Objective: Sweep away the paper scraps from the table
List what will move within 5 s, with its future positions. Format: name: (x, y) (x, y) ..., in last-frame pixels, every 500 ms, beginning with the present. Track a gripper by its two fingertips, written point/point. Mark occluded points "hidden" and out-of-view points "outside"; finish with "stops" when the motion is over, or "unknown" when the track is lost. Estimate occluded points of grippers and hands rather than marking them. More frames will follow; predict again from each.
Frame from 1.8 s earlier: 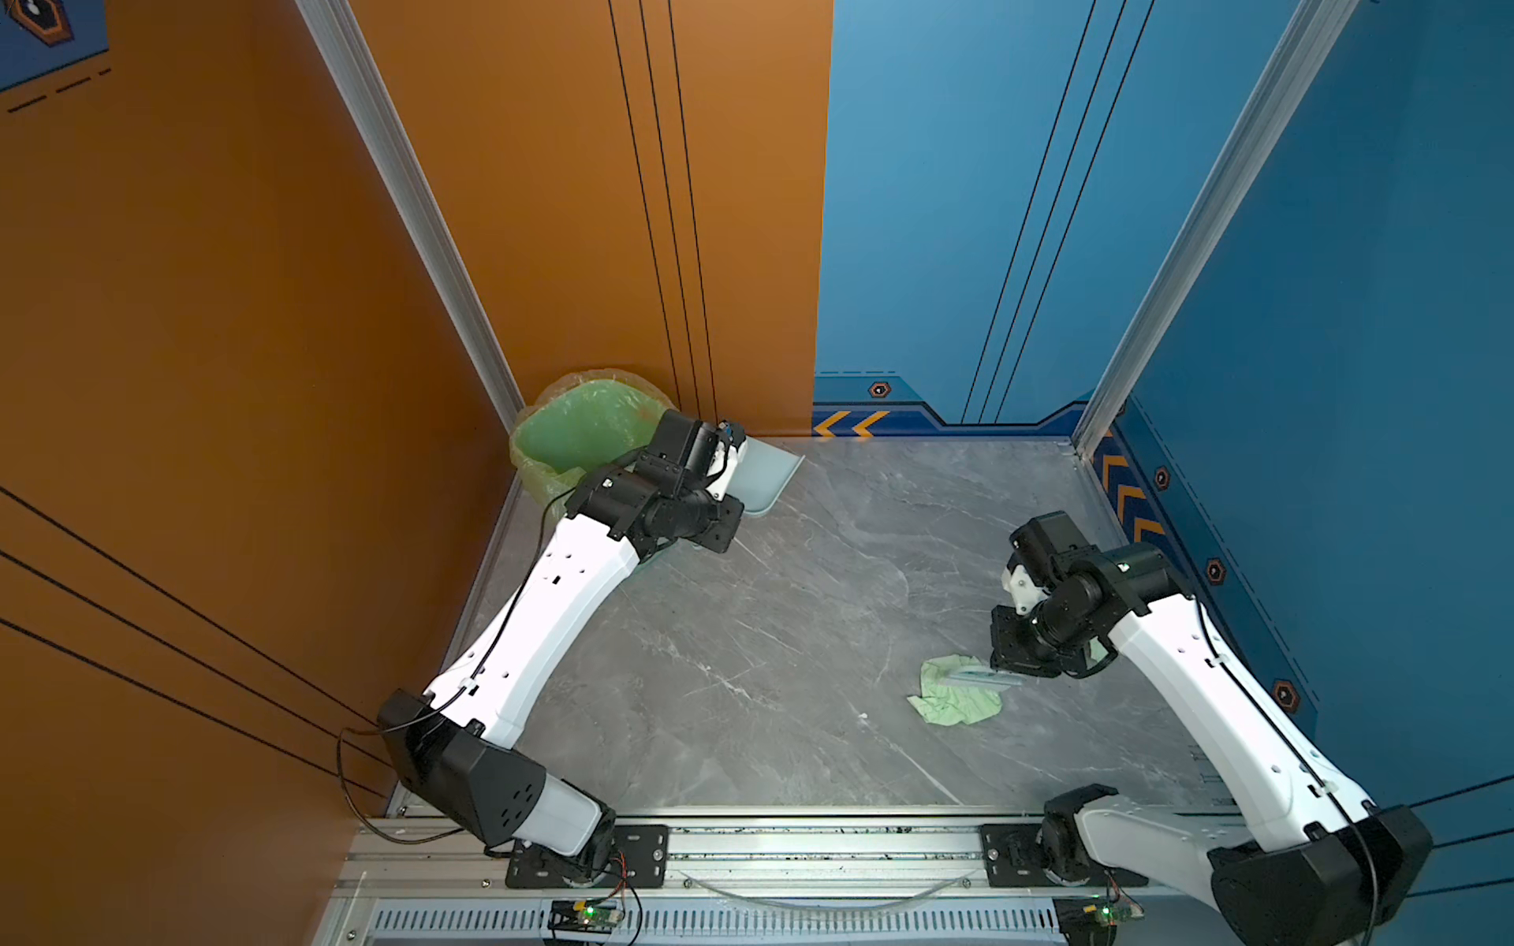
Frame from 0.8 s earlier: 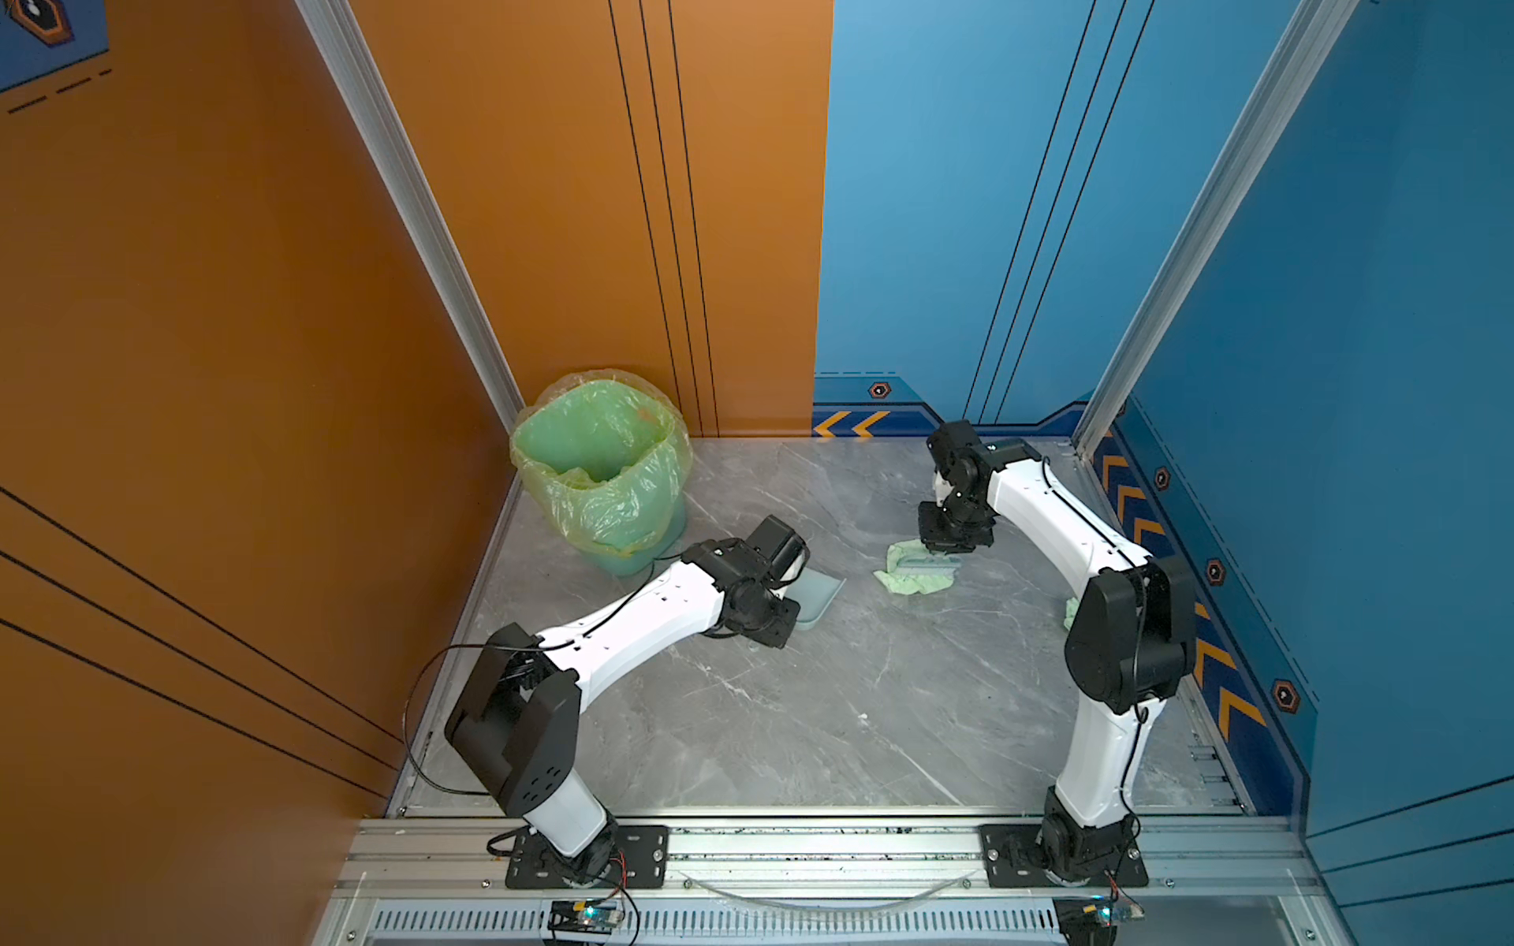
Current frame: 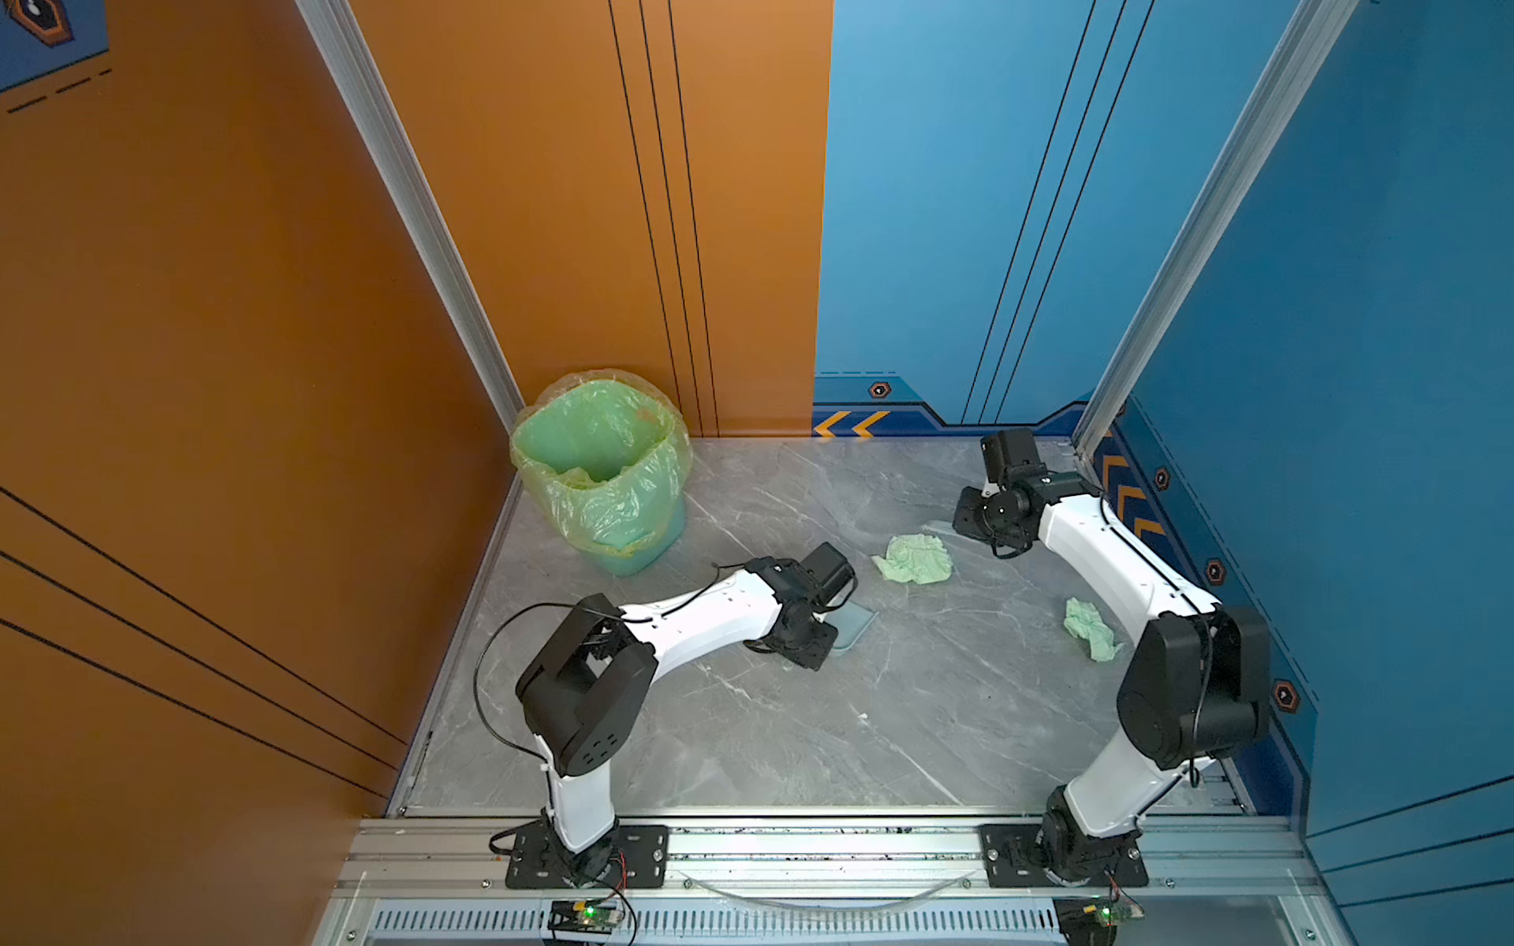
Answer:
gray-green dustpan: (837, 624) (851, 636) (854, 639) (854, 639) (854, 638) (854, 636) (852, 633) (848, 625) (842, 615) (835, 598) (811, 561)
small hand brush: (951, 530) (953, 534) (931, 552) (906, 590) (923, 595) (1005, 575) hidden hidden (1027, 587) (1005, 587) (989, 579)
large green paper scrap: (913, 558) (913, 558) (907, 566) (880, 609) (871, 622) (871, 622) (869, 617) (865, 609) (859, 598) (849, 579) (823, 539)
robot's left gripper: (801, 650)/(812, 655) (813, 658)/(822, 665) (813, 661)/(822, 668) (816, 659)/(825, 666) (816, 659)/(826, 666) (816, 653)/(826, 660) (818, 649)/(827, 656) (811, 647)/(821, 652) (808, 639)/(818, 644) (799, 626)/(809, 631) (771, 591)/(783, 596)
robot's right gripper: (966, 524)/(975, 527) (963, 528)/(972, 531) (942, 549)/(952, 551) (906, 592)/(916, 591) (923, 587)/(933, 586) (993, 563)/(1004, 567) (1082, 590)/(1092, 598) (1057, 585)/(1066, 593) (1031, 588)/(1040, 595) (1012, 586)/(1021, 592) (997, 575)/(1006, 580)

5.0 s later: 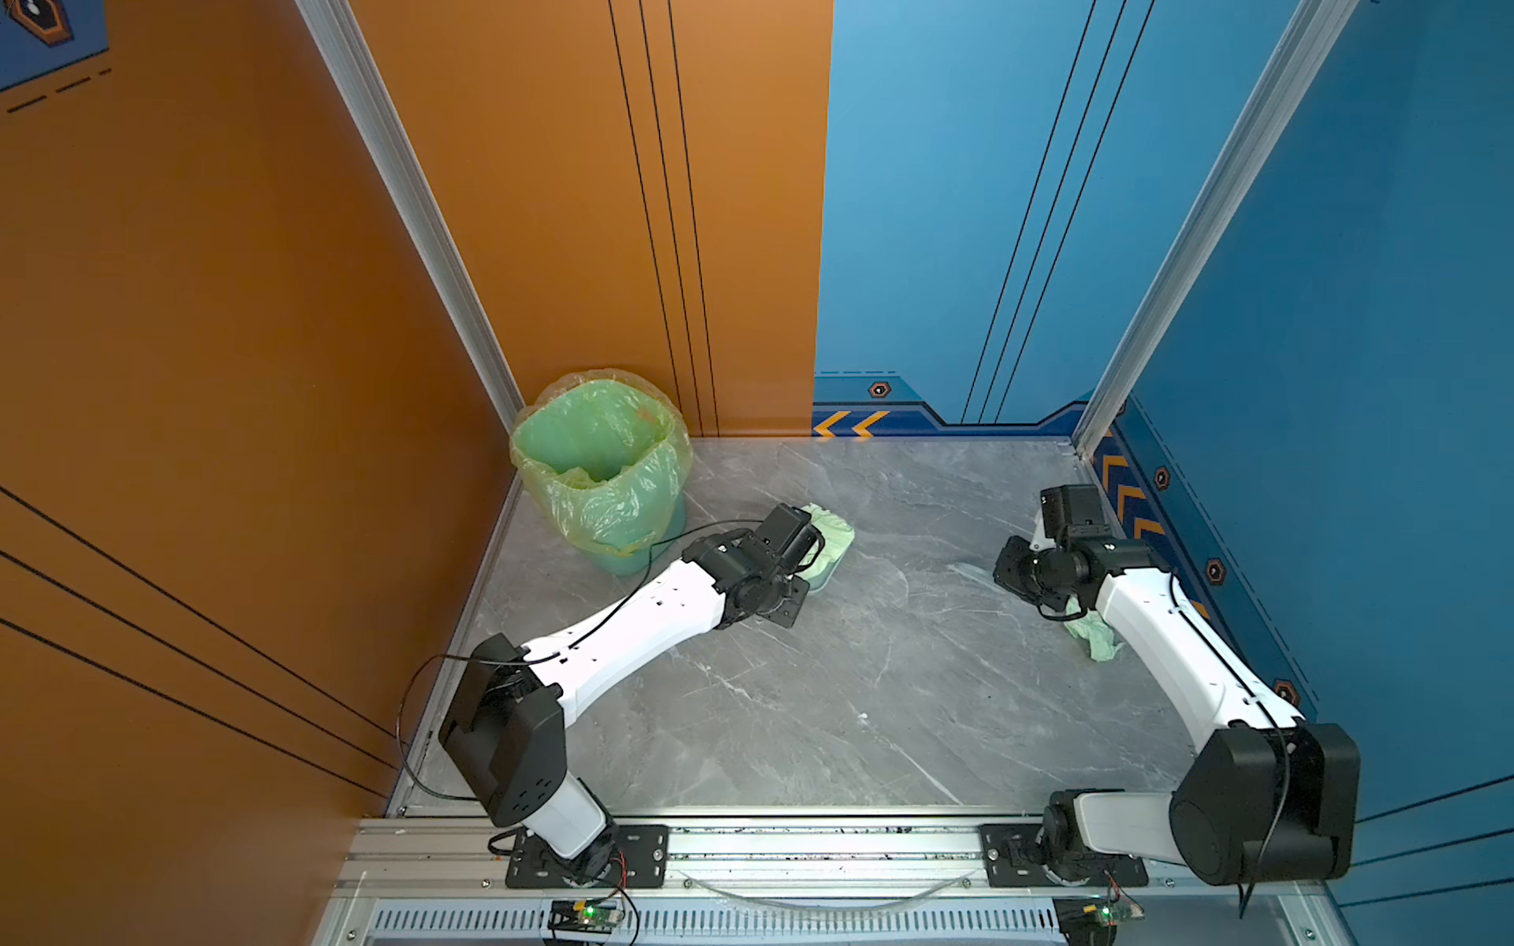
gray-green dustpan: (811, 561) (776, 508) (707, 464) (627, 412) (608, 416) (580, 404) (556, 393) (546, 386) (559, 380) (648, 424) (728, 469)
small hand brush: (989, 579) (982, 579) (970, 579) (963, 577) (958, 577) (946, 577) (944, 577) (944, 577) (944, 577) (969, 562) hidden
large green paper scrap: (823, 539) (785, 485) (717, 440) (639, 393) (617, 402) (578, 388) (557, 385) hidden hidden hidden hidden
robot's left gripper: (771, 591)/(783, 596) (739, 549)/(751, 552) (680, 510)/(693, 511) (615, 463)/(629, 462) (585, 462)/(599, 463) (549, 454)/(562, 460) (525, 433)/(536, 443) (515, 429)/(523, 440) (531, 434)/(542, 444) (597, 450)/(610, 457) (694, 509)/(706, 514)
robot's right gripper: (997, 575)/(1006, 580) (992, 574)/(1002, 578) (979, 574)/(989, 577) (975, 574)/(985, 577) (970, 574)/(980, 578) (958, 574)/(967, 577) (956, 575)/(965, 578) (955, 575)/(965, 578) (954, 575)/(964, 578) (971, 556)/(981, 557) (1035, 549)/(1047, 554)

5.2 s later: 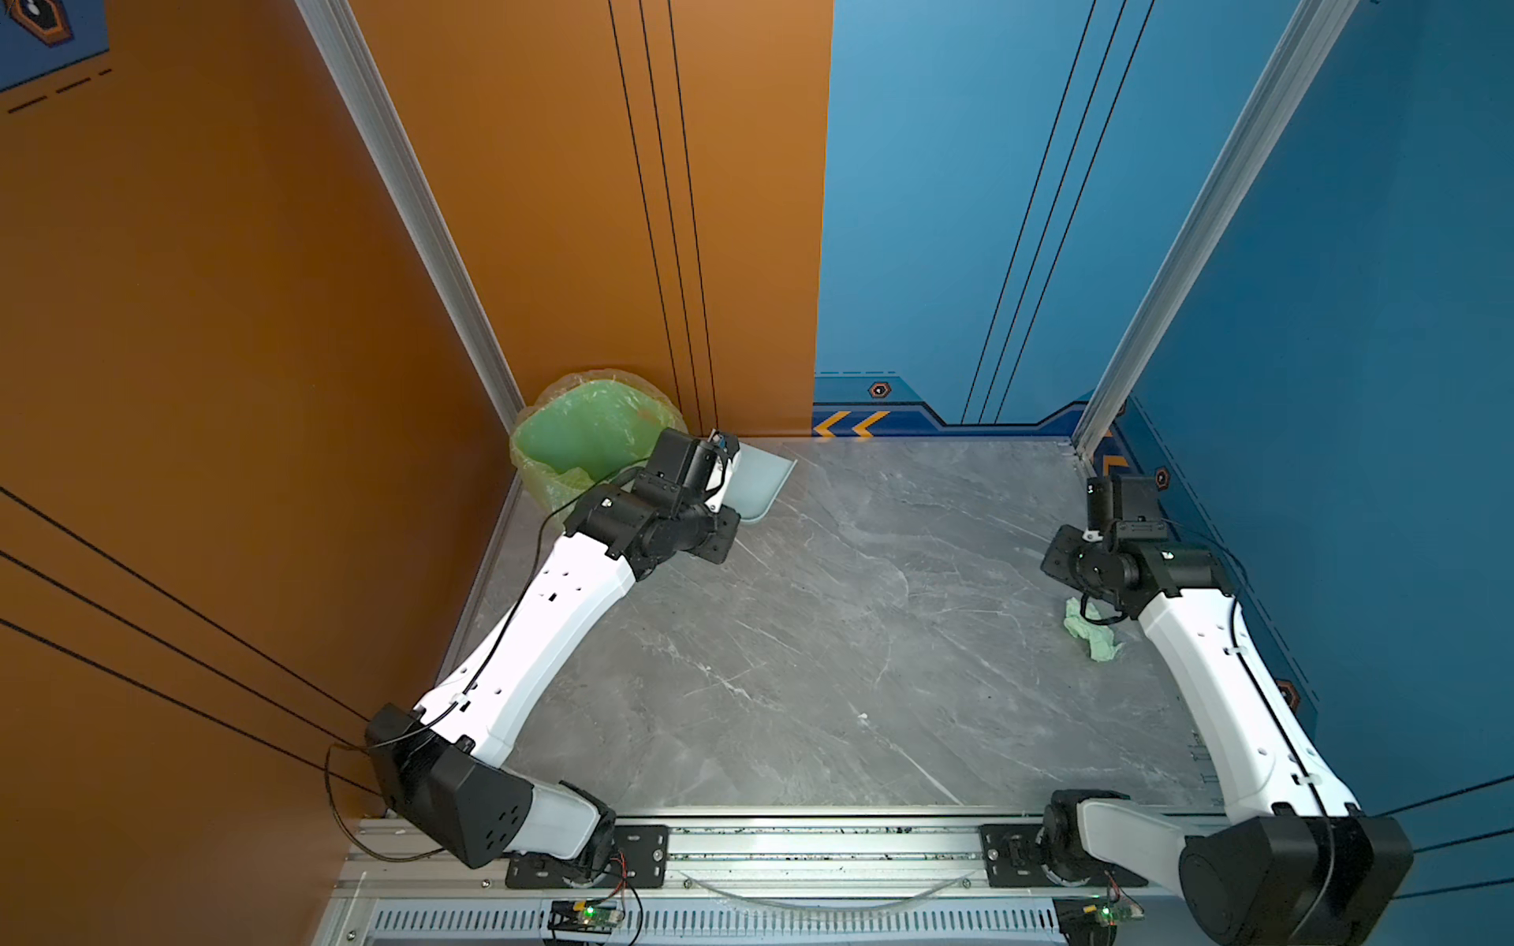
gray-green dustpan: (750, 482) (821, 520) (875, 587) (887, 623) (893, 637) stops
small hand brush: hidden hidden hidden hidden hidden (1086, 631) hidden hidden (1107, 615) (1074, 622) (1039, 624)
small green paper scrap: (1091, 629) (1091, 629) (1091, 629) (1091, 629) (1087, 626) (1079, 617) (1079, 617) (1080, 619) (1081, 620) (1048, 623) (1009, 632)
robot's left gripper: (714, 522)/(726, 527) (785, 553)/(796, 559) (833, 611)/(843, 618) (846, 640)/(855, 648) (847, 655)/(855, 663) stops
robot's right gripper: (1062, 560)/(1073, 566) (1136, 598)/(1147, 607) (1149, 627)/(1159, 637) (1142, 641)/(1151, 651) (1127, 641)/(1137, 651) (1092, 639)/(1102, 648) (1043, 620)/(1053, 626) (1139, 597)/(1149, 606) (1133, 613)/(1142, 622) (1089, 625)/(1098, 634) (1045, 618)/(1054, 626)

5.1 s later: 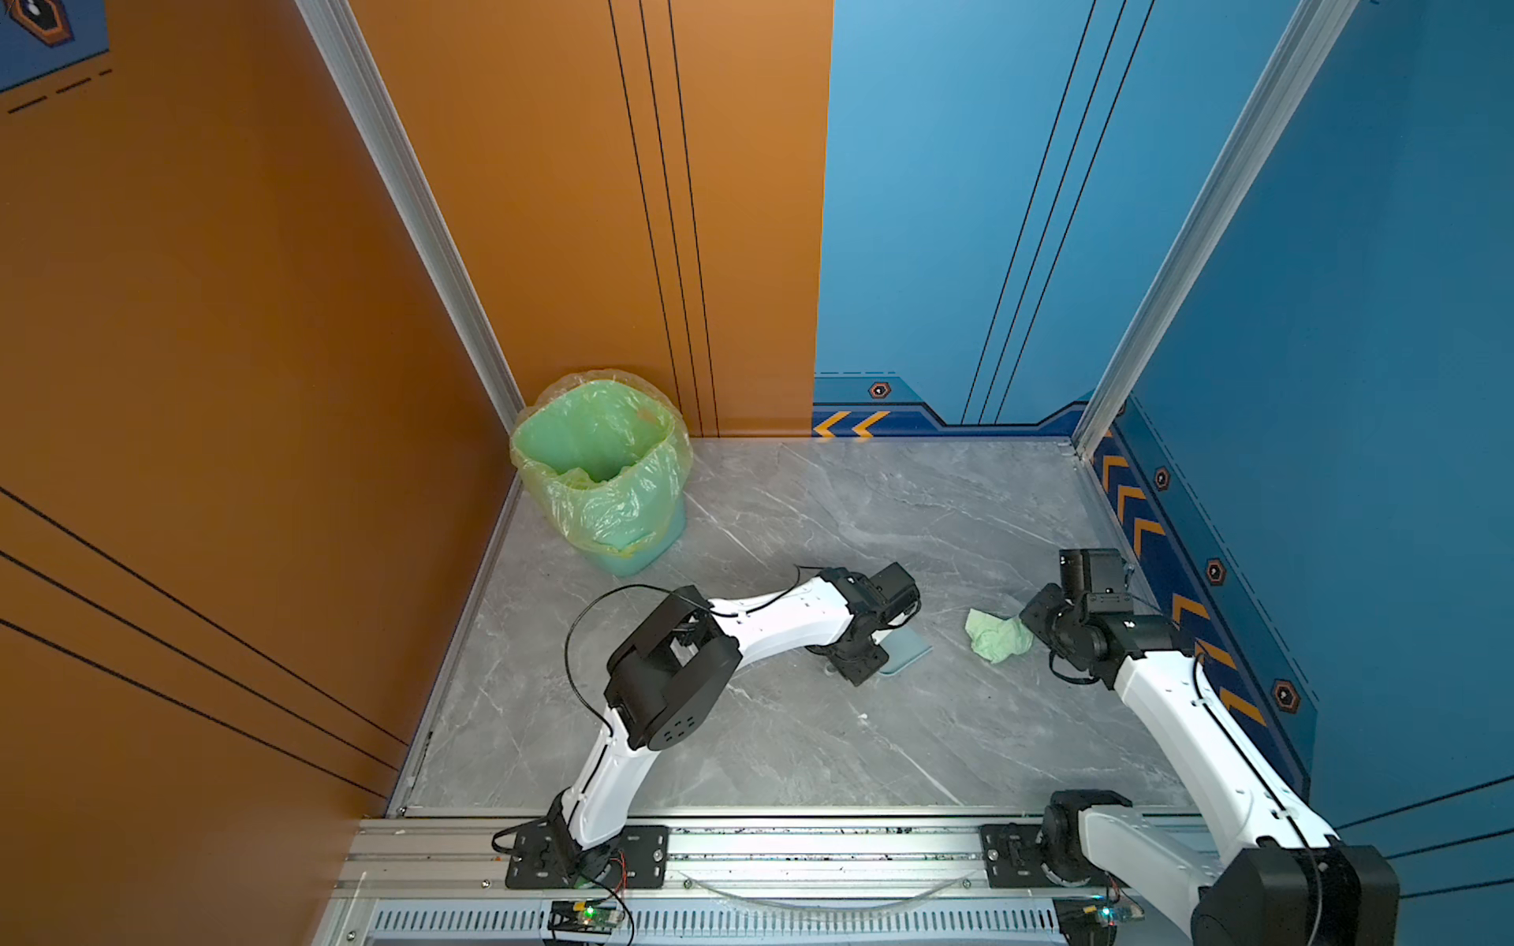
small hand brush: (1029, 624) hidden hidden hidden (1019, 618) (983, 615) (958, 614) (939, 612) (939, 610) hidden (986, 617)
small green paper scrap: (998, 634) (992, 627) (986, 622) (984, 622) (971, 623) (942, 625) (927, 628) stops
robot's right gripper: (1038, 616)/(1047, 624) (1016, 610)/(1025, 617) (1049, 556)/(1059, 563) (1084, 616)/(1094, 624) (1034, 627)/(1044, 633) (1001, 619)/(1011, 625) (968, 615)/(978, 620) (939, 611)/(949, 615) (966, 590)/(976, 594) (1020, 601)/(1031, 606) (998, 623)/(1009, 628)

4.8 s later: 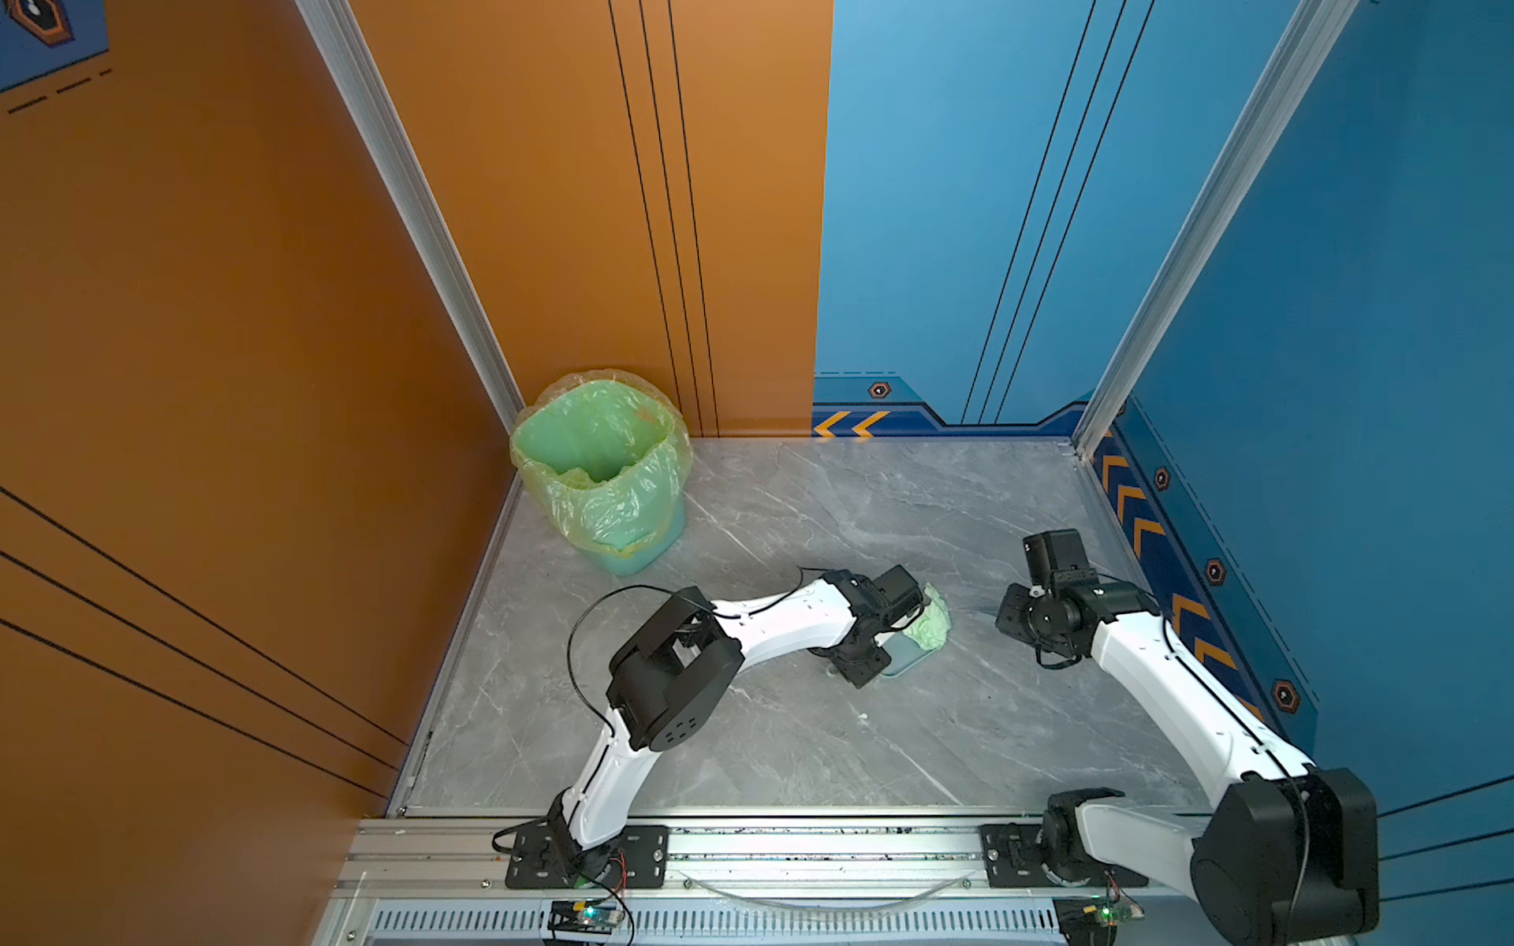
gray-green dustpan: (894, 646) (894, 646) (894, 646) (894, 646) (894, 646) (894, 646) (893, 643) (888, 628) (877, 595) (845, 540) (778, 486)
small hand brush: (998, 615) (967, 621) (950, 620) (986, 616) (981, 616) (966, 617) (962, 612) (999, 593) (995, 595) (969, 580) (939, 582)
small green paper scrap: (923, 622) (925, 634) (929, 638) (930, 640) (923, 643) (915, 646) (908, 645) (908, 628) (901, 594) (869, 535) (801, 481)
robot's left gripper: (849, 661)/(857, 670) (849, 661)/(857, 670) (850, 661)/(858, 670) (850, 661)/(858, 670) (850, 661)/(858, 670) (850, 661)/(858, 670) (851, 661)/(859, 669) (850, 641)/(858, 649) (846, 615)/(855, 623) (817, 568)/(828, 575) (746, 523)/(759, 528)
robot's right gripper: (1012, 622)/(1023, 626) (976, 622)/(986, 625) (958, 621)/(968, 623) (1003, 607)/(1014, 610) (987, 630)/(998, 632) (953, 632)/(964, 634) (978, 612)/(989, 615) (1016, 596)/(1026, 601) (1015, 599)/(1024, 604) (988, 577)/(996, 583) (960, 584)/(967, 589)

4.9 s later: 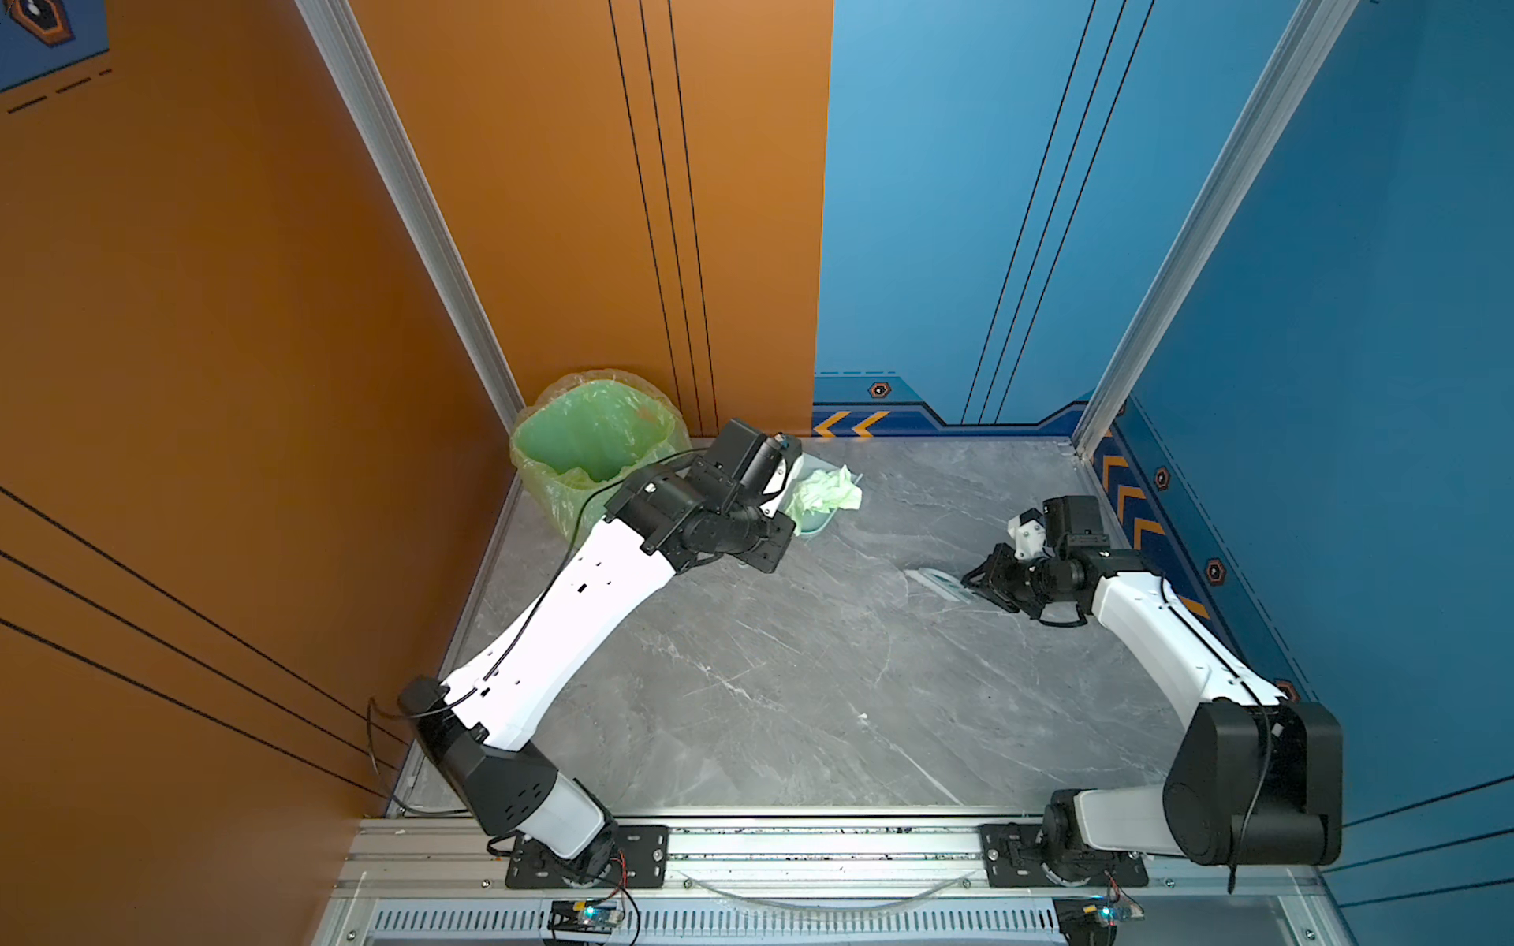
gray-green dustpan: (802, 497) (684, 445) (589, 431) (566, 423) (550, 418) (542, 403) (542, 393) (541, 385) (571, 381) (665, 390) (726, 438)
small hand brush: (946, 584) (908, 572) (891, 579) (877, 580) (875, 581) (872, 578) (871, 577) (871, 577) (875, 575) (889, 570) (897, 598)
small green paper scrap: (826, 492) (705, 438) (610, 421) (585, 414) (570, 414) hidden hidden hidden hidden hidden hidden
robot's left gripper: (765, 532)/(778, 538) (658, 491)/(672, 493) (568, 479)/(583, 478) (554, 474)/(568, 472) (526, 469)/(541, 469) (525, 449)/(539, 454) (523, 435)/(534, 443) (517, 428)/(527, 438) (533, 421)/(545, 429) (611, 423)/(624, 431) (694, 458)/(706, 465)
robot's right gripper: (964, 582)/(972, 587) (930, 568)/(937, 574) (910, 571)/(917, 576) (898, 573)/(905, 577) (893, 572)/(900, 577) (889, 569)/(897, 573) (889, 569)/(896, 574) (889, 569)/(896, 574) (891, 568)/(898, 573) (911, 565)/(919, 569) (931, 581)/(939, 585)

